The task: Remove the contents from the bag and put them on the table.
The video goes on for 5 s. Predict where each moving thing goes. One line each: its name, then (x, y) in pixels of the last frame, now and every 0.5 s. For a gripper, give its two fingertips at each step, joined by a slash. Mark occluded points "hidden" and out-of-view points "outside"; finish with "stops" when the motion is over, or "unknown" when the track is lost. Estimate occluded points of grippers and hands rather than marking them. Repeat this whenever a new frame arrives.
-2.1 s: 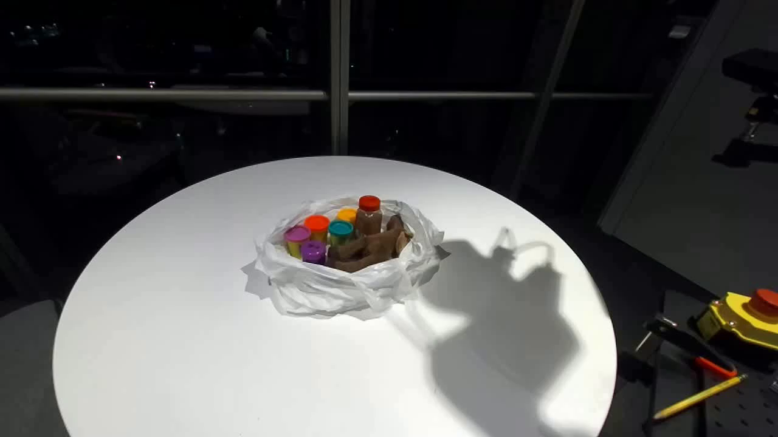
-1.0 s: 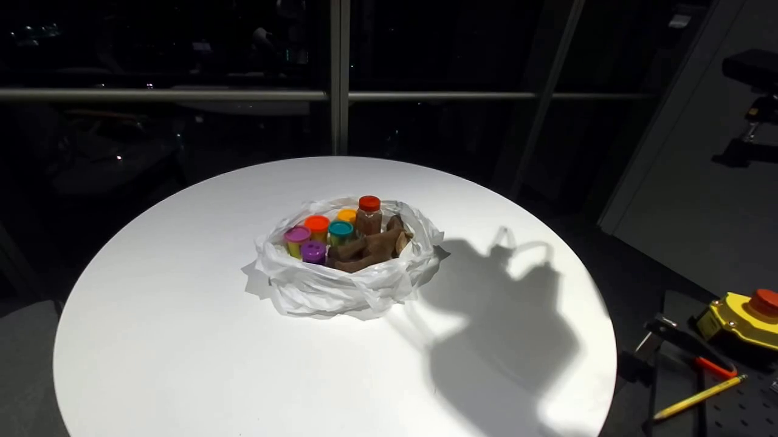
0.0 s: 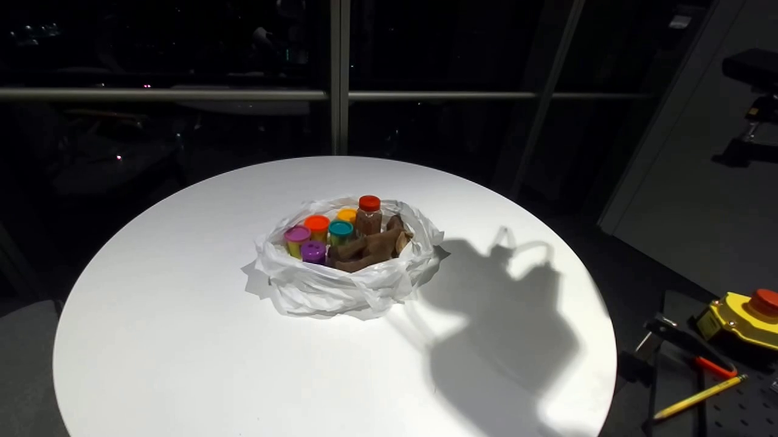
gripper: (662, 30)/(664, 47) (602, 60)/(596, 75) (484, 125)/(464, 142) (427, 161)/(400, 172) (408, 168)/(380, 179) (407, 167)/(380, 178) (401, 175)/(376, 188) (387, 187)/(365, 200) (381, 198)/(359, 212) (374, 205)/(360, 214) (368, 199)/(354, 206)

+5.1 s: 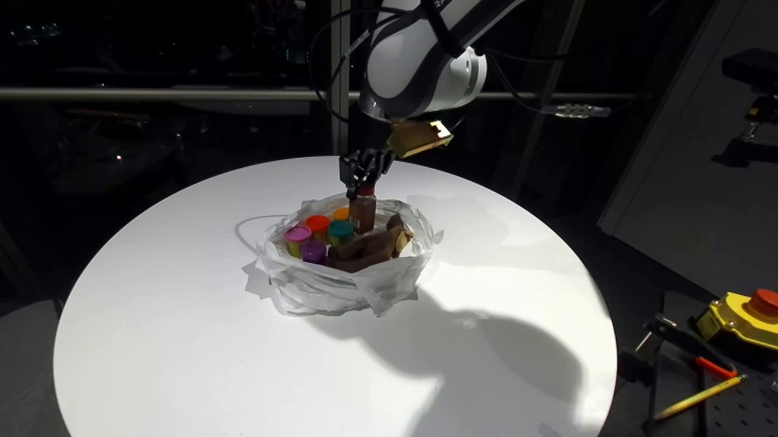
spice jar with red lid: (362, 210) (418, 200) (468, 197) (489, 215) (478, 230) (469, 226) (460, 220) (451, 211) stops
gripper: (368, 191)/(353, 198) (408, 166)/(390, 170) (489, 179)/(471, 181) (499, 195)/(482, 197) (484, 217)/(468, 221) (473, 215)/(458, 220) (461, 203)/(446, 207) (456, 198)/(440, 202) (456, 200)/(441, 203) (457, 205)/(439, 209) (460, 189)/(430, 195)

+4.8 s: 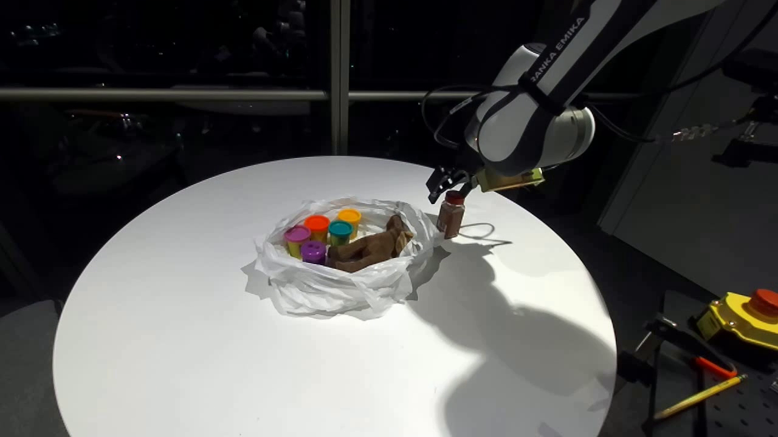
gripper: (461, 196)/(433, 202) (460, 184)/(428, 190) (458, 176)/(423, 180) (461, 181)/(425, 185) (461, 183)/(425, 188) (439, 202)/(394, 206) (413, 220)/(367, 220) (401, 236)/(358, 236) (397, 239)/(354, 238) (385, 246)/(363, 245) (380, 258)/(375, 258)

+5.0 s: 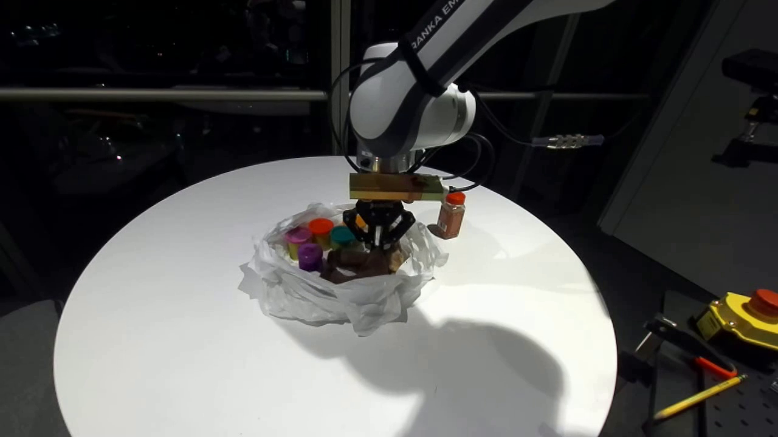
brown plush moose: (365, 261) (372, 246) (390, 217) (463, 231) (515, 270) (510, 295) (504, 270) (505, 255) stops
gripper: (380, 258)/(375, 258) (384, 239)/(379, 239) (396, 183)/(390, 183) (471, 198)/(466, 200) (522, 247)/(517, 249) (503, 270)/(498, 273) (506, 245)/(501, 247) (518, 212)/(496, 222) (476, 161)/(434, 183) (399, 183)/(355, 198) (370, 224)/(328, 238)

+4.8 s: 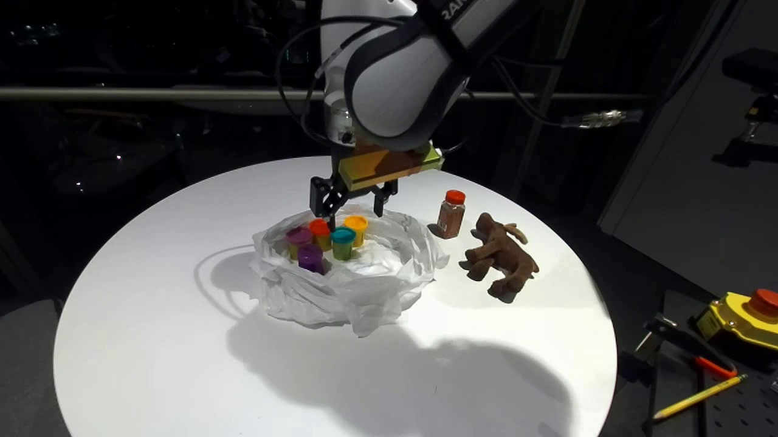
play-dough tub with teal lid: (343, 243) (343, 243) (343, 243) (343, 243) (343, 243) (359, 230) (378, 216) (405, 206) (454, 235) (463, 266) (464, 273)
gripper: (377, 213)/(334, 228) (363, 227)/(322, 240) (366, 228)/(325, 239) (367, 232)/(326, 241) (363, 236)/(325, 245) (353, 244)/(332, 248) (364, 226)/(344, 233) (414, 205)/(394, 211) (464, 234)/(444, 240) (471, 259)/(453, 267) (471, 276)/(454, 286)

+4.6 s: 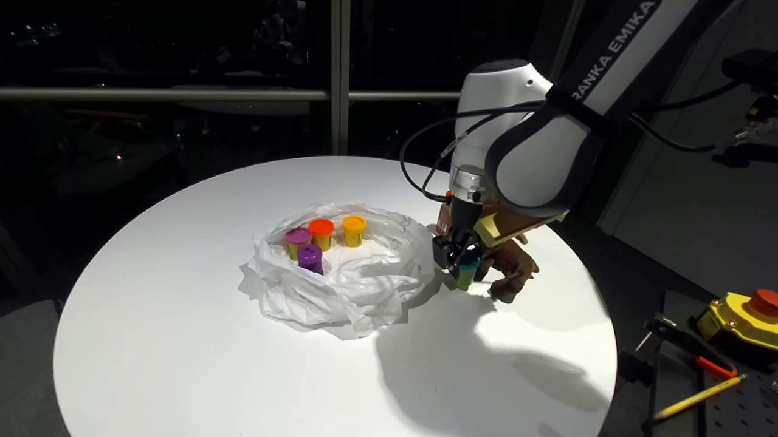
gripper: (472, 266)/(454, 275) (470, 275)/(453, 285) (476, 261)/(449, 280) (473, 229)/(439, 250) (431, 187)/(393, 203) (403, 216)/(361, 230) (391, 234)/(350, 246) (383, 234)/(343, 244) (379, 221)/(340, 229) (379, 223)/(340, 230) (374, 225)/(337, 231)

